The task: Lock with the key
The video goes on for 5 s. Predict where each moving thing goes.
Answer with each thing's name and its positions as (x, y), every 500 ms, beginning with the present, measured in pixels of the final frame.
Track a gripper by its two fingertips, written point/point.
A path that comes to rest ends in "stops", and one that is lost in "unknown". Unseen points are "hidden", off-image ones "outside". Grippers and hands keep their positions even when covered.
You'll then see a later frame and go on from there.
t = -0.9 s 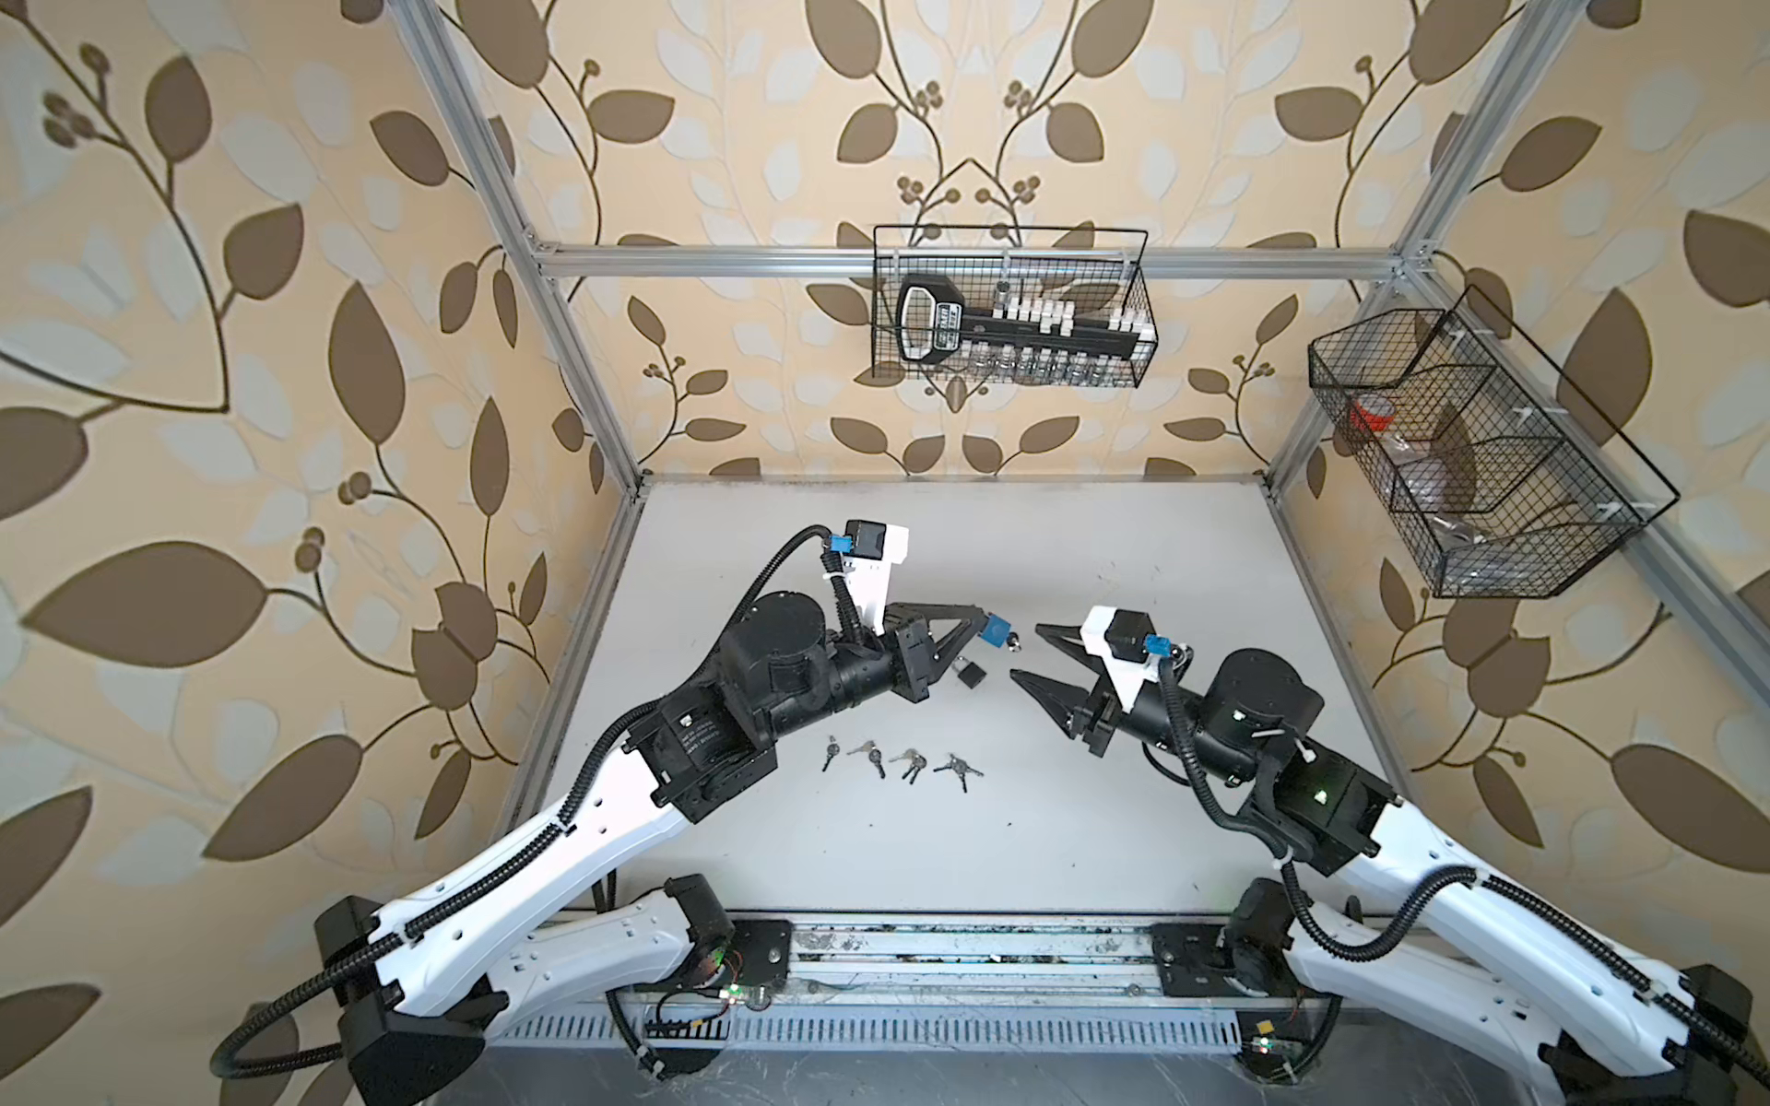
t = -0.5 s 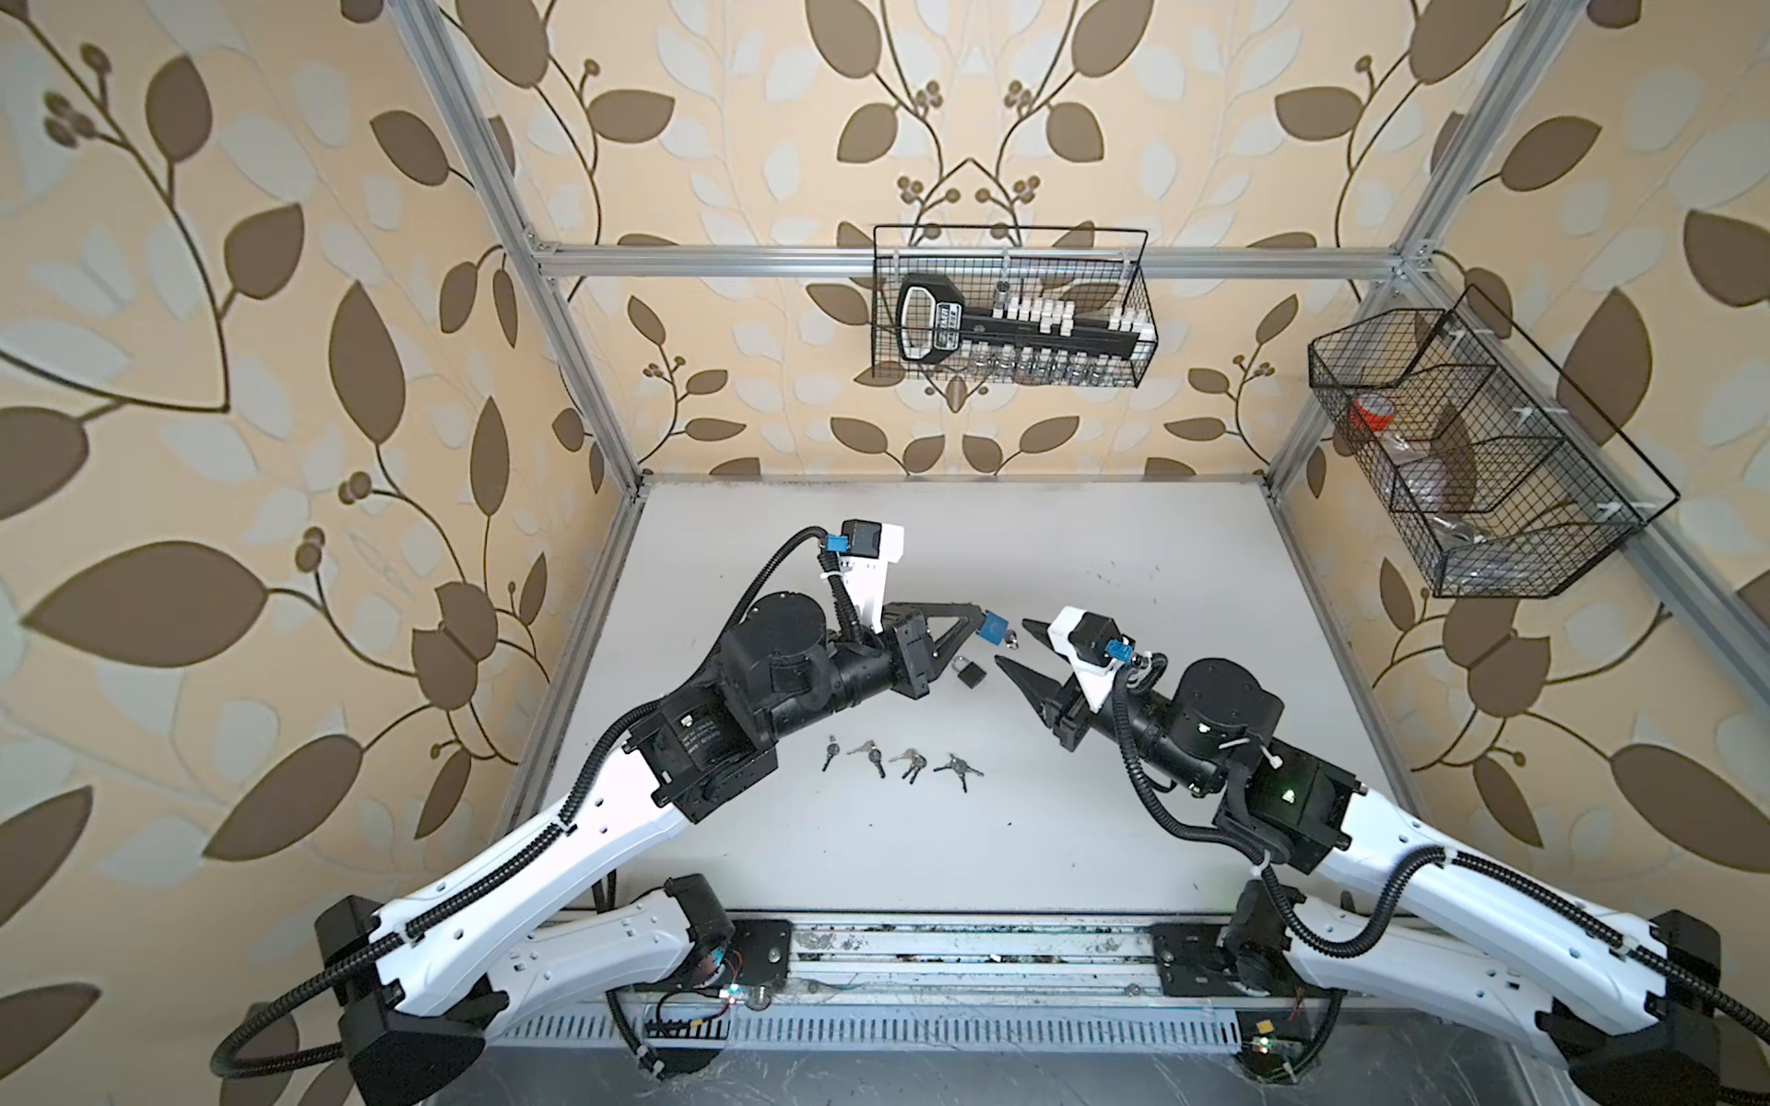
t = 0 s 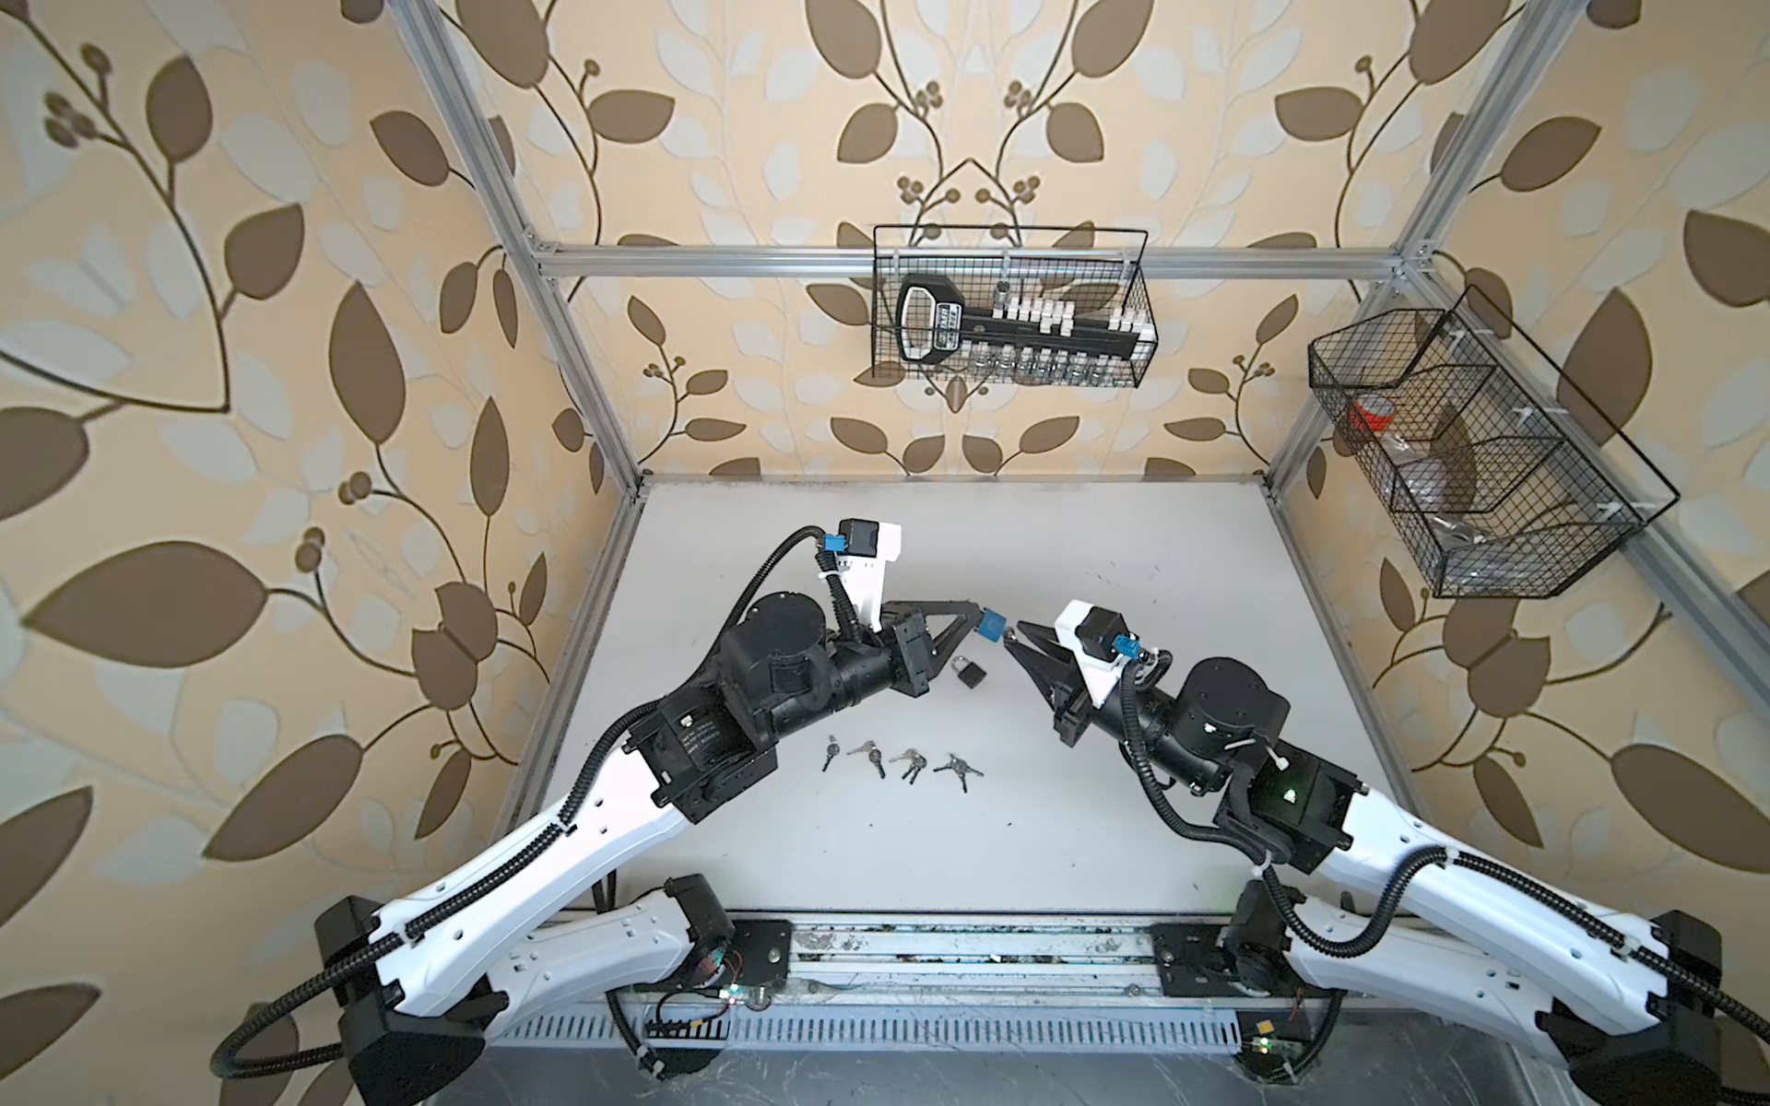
blue padlock: (990, 625) (990, 622) (984, 630) (959, 666) (943, 701) (940, 702) (940, 702) (948, 703) (977, 704) (1006, 705) (1012, 703)
small silver key: (1007, 636) (1007, 633) (1019, 651) (1037, 675) hidden (1004, 776) stops
robot's left gripper: (975, 611)/(978, 612) (974, 610)/(977, 610) (968, 614)/(971, 614) (947, 648)/(950, 648) (936, 691)/(939, 690) (931, 687)/(934, 687) (933, 689)/(936, 689) (930, 683)/(934, 683) (974, 684)/(977, 684) (1003, 691)/(1005, 691) (1004, 692)/(1007, 692)
robot's right gripper: (1006, 641)/(1018, 627) (1010, 637)/(1011, 636) (1027, 658)/(1028, 656) (1029, 722)/(1031, 722) (1014, 783)/(1015, 782) (1008, 773)/(1010, 773) (1016, 780)/(1017, 780) (1010, 777)/(1030, 770) (1015, 718)/(1049, 686) (1005, 721)/(1038, 682) (1002, 715)/(1020, 691)

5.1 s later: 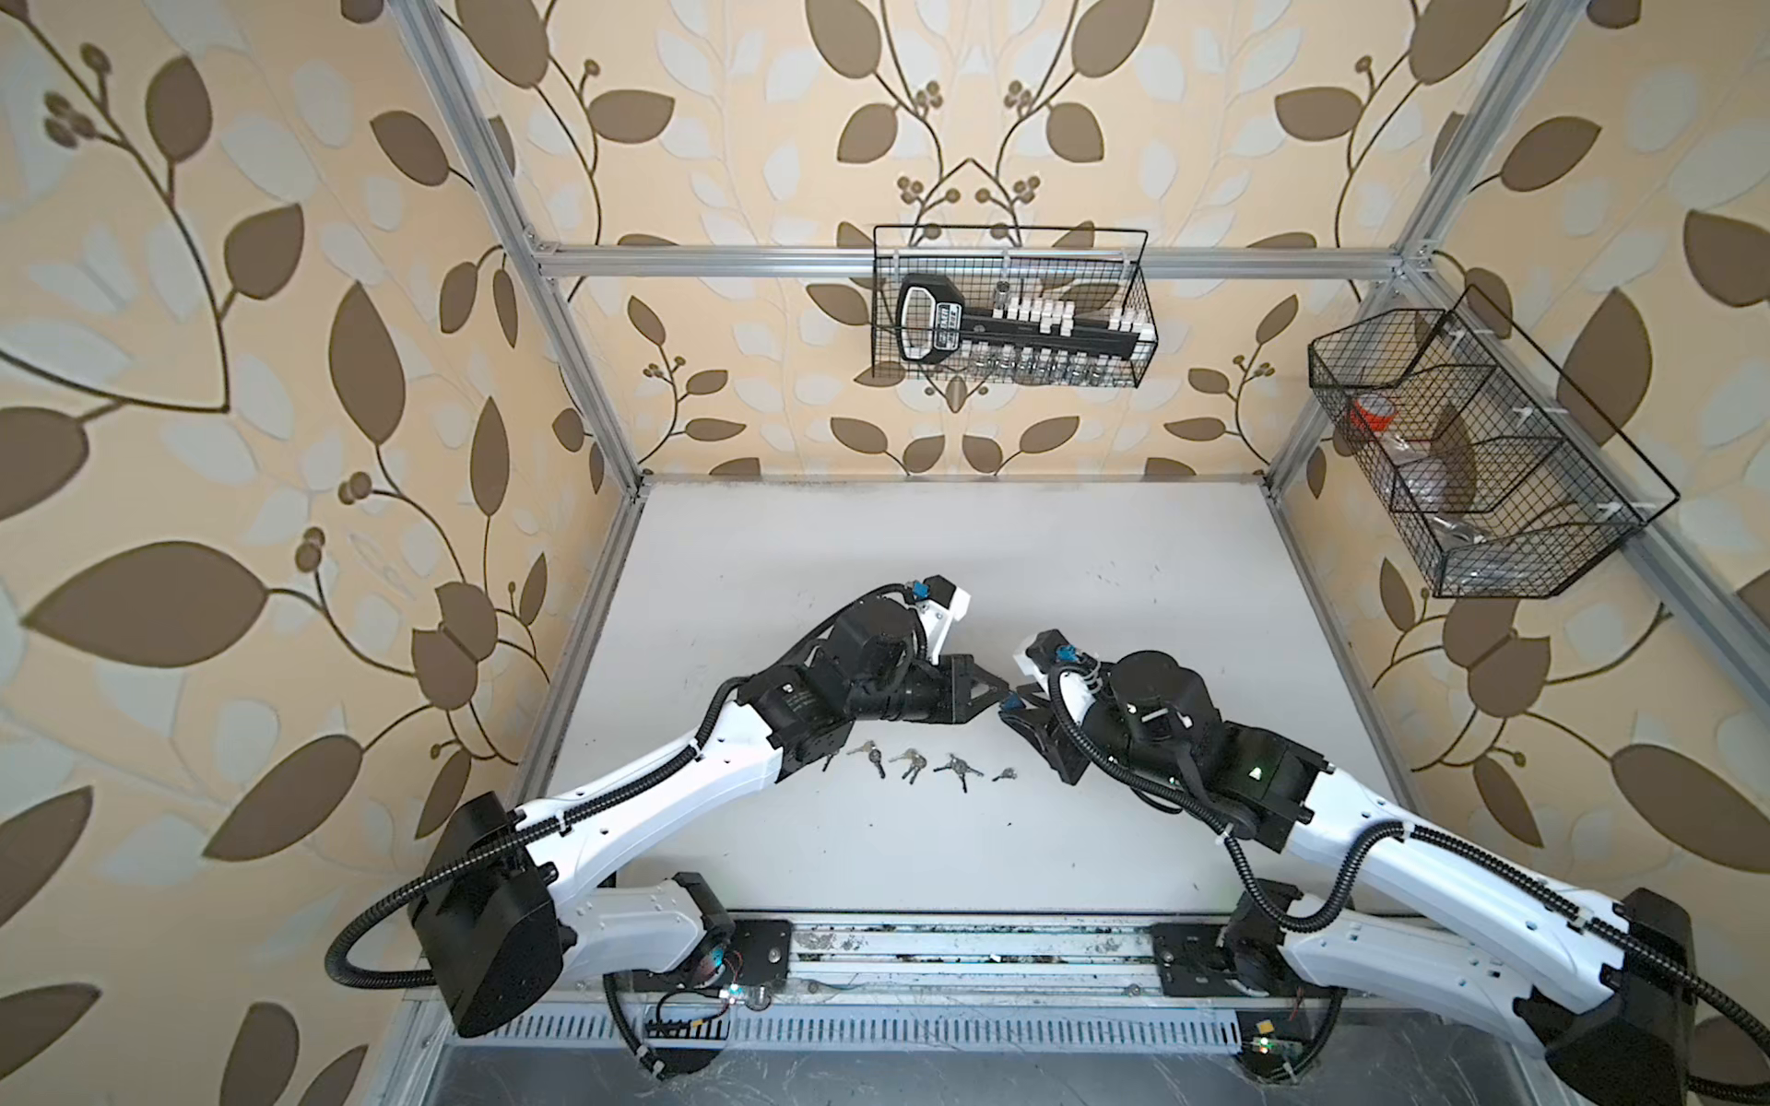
robot's left gripper: (1005, 691)/(1008, 691) (995, 684)/(1013, 684) (868, 648)/(926, 639) (814, 671)/(868, 650) (810, 685)/(860, 658) (812, 686)/(861, 658) (801, 696)/(853, 669) (727, 658)/(795, 633) (702, 683)/(777, 674) (701, 674)/(773, 668) (708, 666)/(776, 661)
robot's right gripper: (1002, 714)/(1018, 693) (1006, 707)/(1018, 694) (1026, 692)/(1039, 685) (1011, 682)/(1022, 673) (1011, 686)/(1022, 678) (1008, 684)/(1018, 676) (1003, 686)/(1020, 673) (1019, 614)/(1075, 593) (1132, 621)/(1203, 621) (1128, 633)/(1197, 626) (1141, 638)/(1207, 633)

